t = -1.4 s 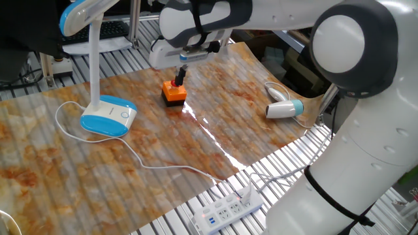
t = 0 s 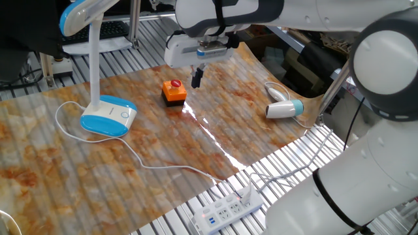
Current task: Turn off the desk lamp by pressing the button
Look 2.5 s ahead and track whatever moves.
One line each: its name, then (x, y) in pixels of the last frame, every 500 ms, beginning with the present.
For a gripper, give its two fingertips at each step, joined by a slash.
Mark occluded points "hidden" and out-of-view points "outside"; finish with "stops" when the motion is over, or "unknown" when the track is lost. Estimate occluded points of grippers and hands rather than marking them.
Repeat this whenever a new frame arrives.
gripper: (195, 87)/(195, 87) (194, 87)/(194, 87) (193, 81)/(193, 81) (192, 73)/(192, 73) stops

